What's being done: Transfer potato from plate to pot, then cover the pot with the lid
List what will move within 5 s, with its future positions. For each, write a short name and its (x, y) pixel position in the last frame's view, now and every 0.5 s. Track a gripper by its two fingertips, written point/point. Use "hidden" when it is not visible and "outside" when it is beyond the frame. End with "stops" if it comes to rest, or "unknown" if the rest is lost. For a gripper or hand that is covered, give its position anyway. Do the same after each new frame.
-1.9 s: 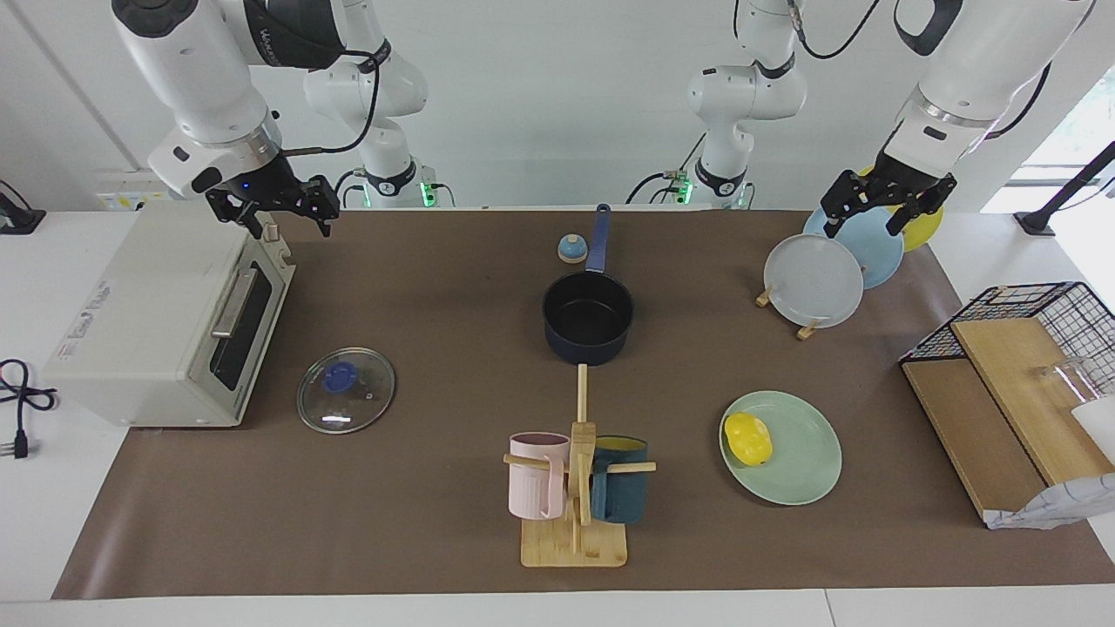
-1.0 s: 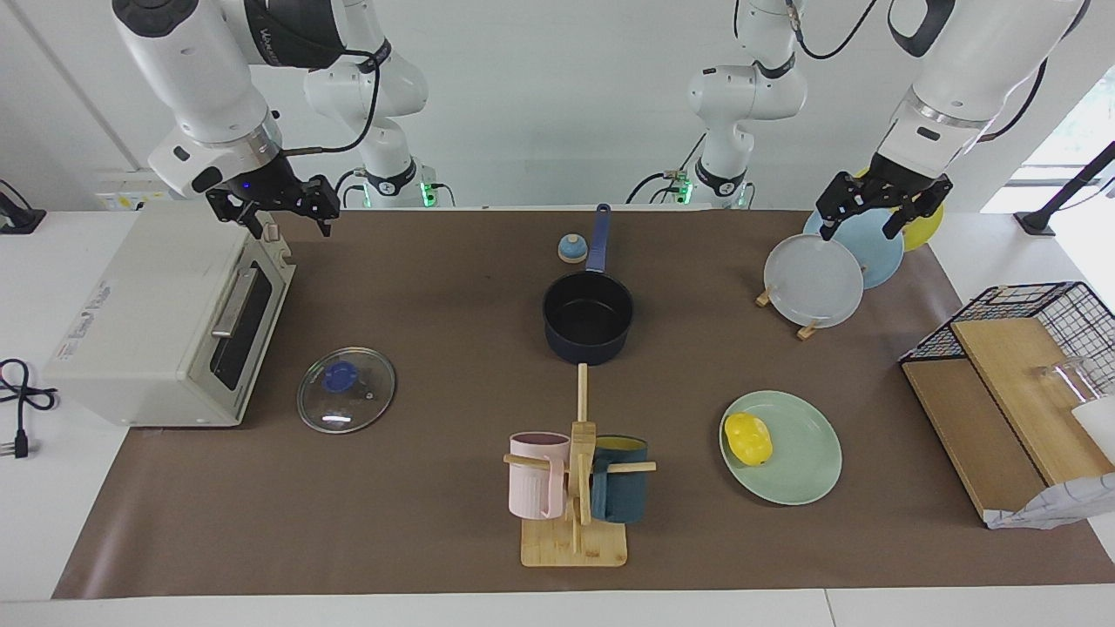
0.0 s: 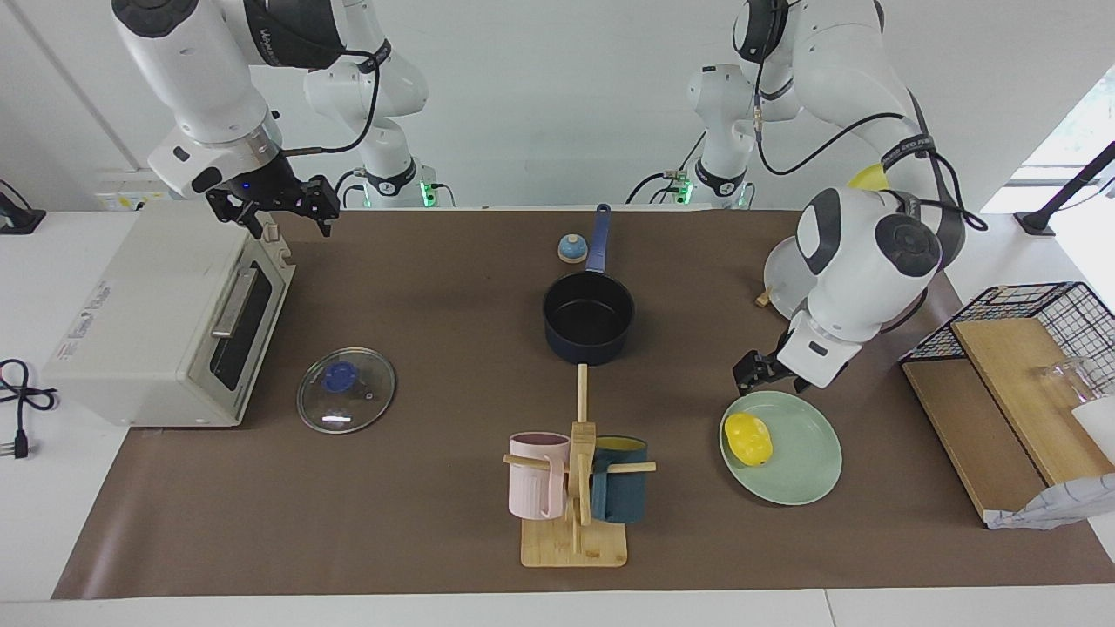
yellow potato: (747, 439) (747, 439) (747, 439) (758, 442) (753, 427) (709, 300) (608, 284) (595, 304) (589, 311) stops
robot's left gripper: (734, 414)/(784, 410) (731, 427)/(781, 424) (728, 433)/(776, 429) (738, 437)/(772, 433) (739, 428)/(772, 425) (689, 297)/(726, 294) (586, 283)/(620, 284) (575, 308)/(606, 308) (572, 306)/(602, 307) (568, 309)/(597, 309) (561, 308)/(604, 309)
robot's right gripper: (264, 234)/(327, 232) (283, 277)/(344, 266) (292, 344)/(351, 329) (306, 374)/(362, 359) (317, 396)/(369, 381) (312, 400)/(364, 382) (316, 398)/(366, 380) (313, 397)/(363, 380) (314, 394)/(363, 377) (318, 392)/(361, 377) (323, 391)/(358, 379)

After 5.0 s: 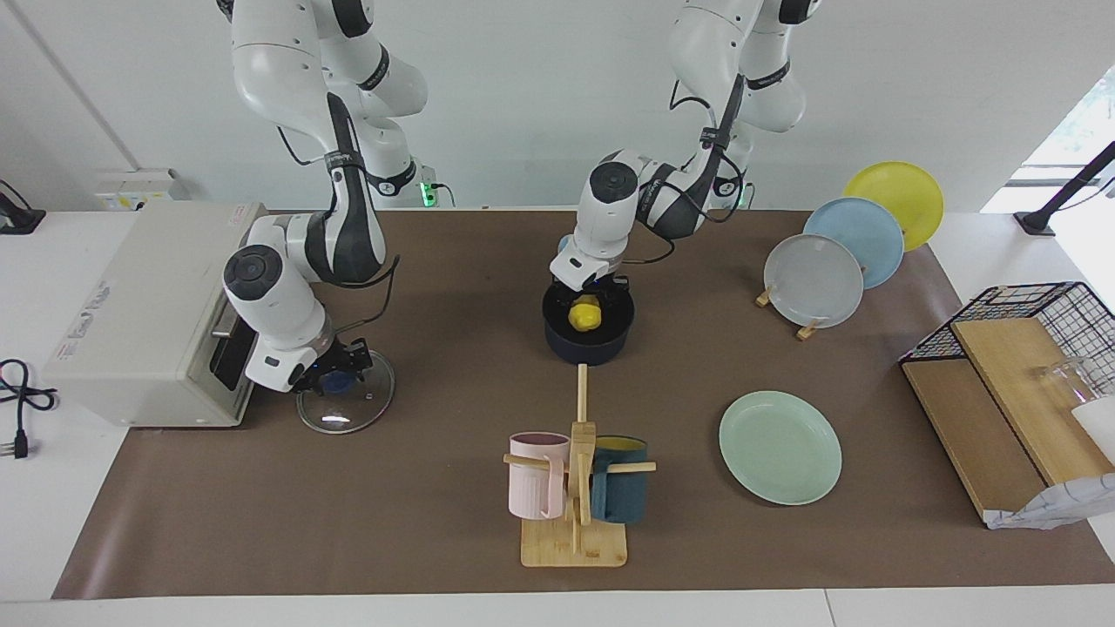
glass lid with blue knob: (343, 388) (343, 388) (348, 385) (381, 365) (482, 318) (554, 308) (588, 310) stops
robot's left gripper: (561, 307)/(604, 308) (608, 295)/(658, 293) (770, 304)/(826, 302) (828, 272)/(887, 269) (834, 260)/(893, 257) (832, 246)/(891, 243) stops
robot's right gripper: (323, 391)/(358, 379) (323, 391)/(357, 379) (327, 389)/(361, 376) (352, 362)/(387, 347) (466, 310)/(502, 300) (553, 300)/(587, 294) (579, 305)/(613, 300) stops

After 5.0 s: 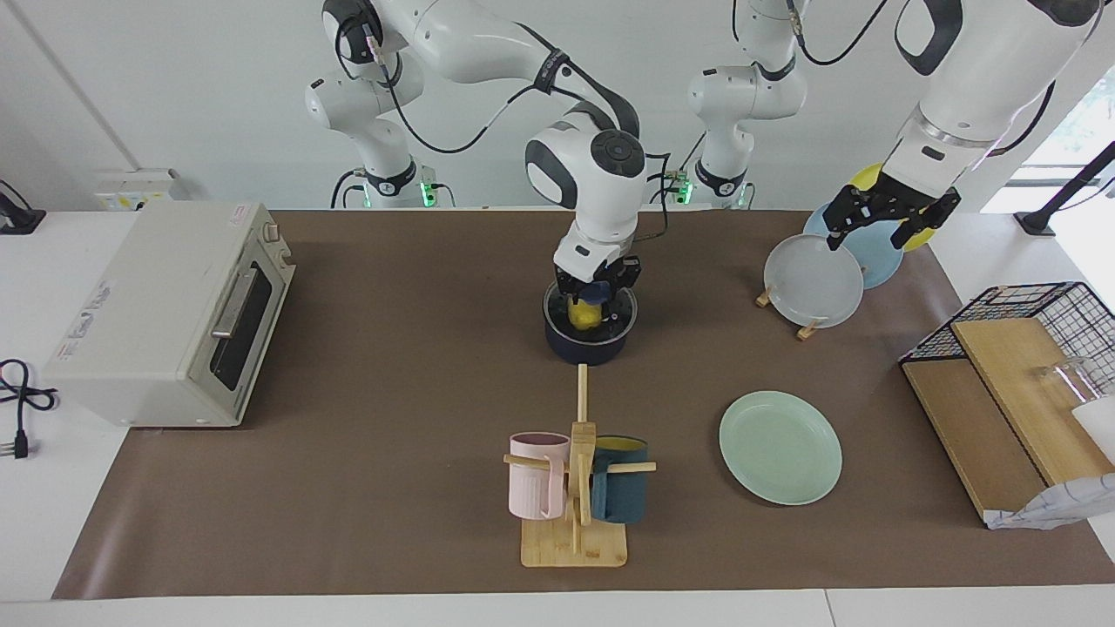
robot's right gripper: (576, 302)/(608, 298) (568, 301)/(615, 296) (551, 299)/(601, 295) (458, 265)/(517, 266) (286, 231)/(351, 228) (277, 226)/(341, 224) (271, 229)/(335, 227) (269, 229)/(332, 228) (267, 229)/(330, 229) (263, 230)/(326, 230) (254, 230)/(317, 231)

